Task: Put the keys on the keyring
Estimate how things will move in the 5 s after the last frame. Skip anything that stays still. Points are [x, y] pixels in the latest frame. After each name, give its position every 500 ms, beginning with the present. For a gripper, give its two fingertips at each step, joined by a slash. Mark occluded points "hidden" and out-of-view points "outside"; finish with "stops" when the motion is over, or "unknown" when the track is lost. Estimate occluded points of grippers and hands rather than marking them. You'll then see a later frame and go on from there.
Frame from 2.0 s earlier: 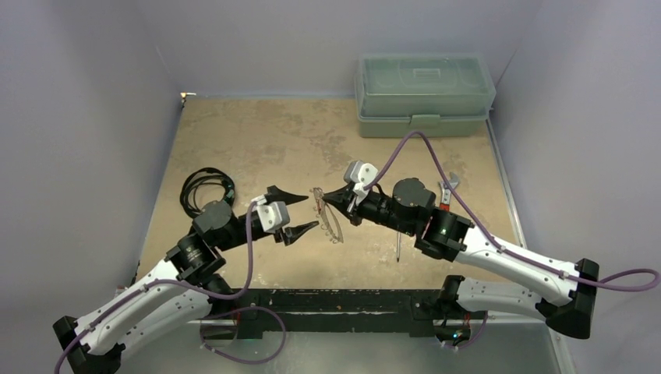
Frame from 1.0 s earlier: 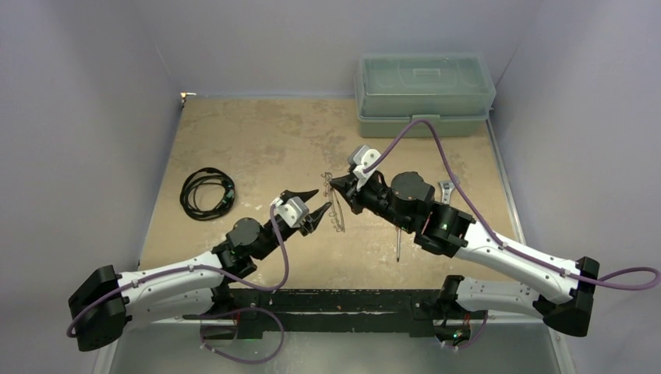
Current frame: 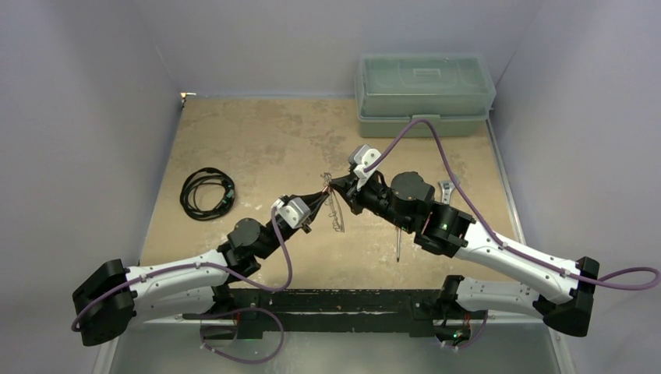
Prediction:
oval metal keyring plate: [334, 202] [334, 202] [335, 204] [337, 206] [336, 208] [343, 214] [342, 218] [334, 215] [331, 210] [326, 223] [323, 236]
key with red tag: [326, 191] [327, 193] [328, 193] [328, 194] [328, 194] [334, 202] [335, 206] [330, 205] hidden hidden [307, 221]
robot's left gripper: [327, 190]/[328, 192] [324, 188]/[330, 195] [328, 190]/[332, 195] [329, 191]/[332, 195] [330, 193]/[331, 194] [336, 203]/[337, 204] [336, 205]/[337, 207] [329, 212]/[330, 213] [322, 209]/[324, 210] [311, 218]/[312, 220] [311, 224]/[311, 225]
robot's right gripper: [330, 180]/[330, 180] [330, 181]/[330, 181] [330, 182]/[330, 182] [331, 185]/[331, 185] [332, 186]/[332, 186] [337, 190]/[337, 190] [339, 193]/[339, 193] [335, 201]/[342, 191] [337, 211]/[352, 192] [330, 223]/[347, 194] [335, 217]/[342, 196]

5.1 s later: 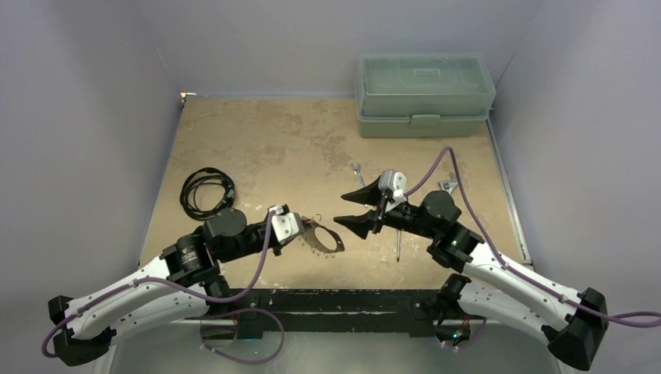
robot's right gripper: [334, 217]/[341, 196] [328, 230]/[328, 214] [327, 218]/[327, 207] [327, 226]/[326, 218] [327, 225]/[325, 217] [327, 225]/[326, 217] [325, 225]/[324, 218] [324, 222]/[324, 220] [323, 212]/[323, 212] [334, 209]/[334, 209] [340, 204]/[340, 204]

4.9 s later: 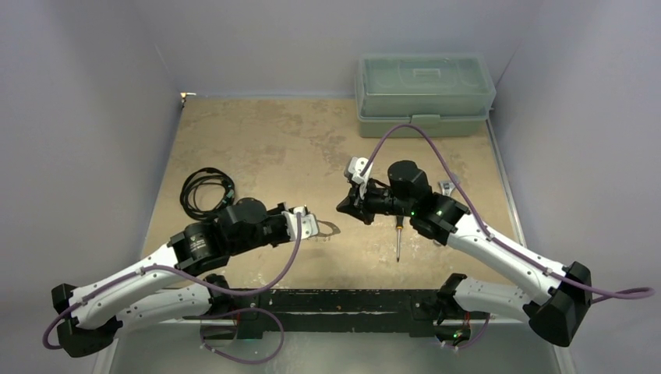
oval metal keyring plate: [320, 229] [324, 226] [331, 199] [324, 211] [319, 218] stops
robot's left gripper: [303, 216]/[303, 218] [315, 203]/[315, 205] [322, 200]/[323, 201] [315, 237]/[316, 238] [315, 246]/[316, 247] [285, 240]/[305, 250] [280, 208]/[310, 216] [273, 156]/[308, 165] [249, 157]/[286, 163] [231, 158]/[270, 160] [213, 161]/[253, 158]
robot's right gripper: [337, 207]/[337, 207] [348, 192]/[348, 192] [363, 188]/[363, 188] [361, 188]/[361, 188] [361, 188]/[361, 188] [360, 191]/[361, 191] [350, 199]/[367, 187] [367, 181]/[396, 174] [388, 180]/[418, 180] [380, 185]/[410, 183] [380, 185]/[409, 183]

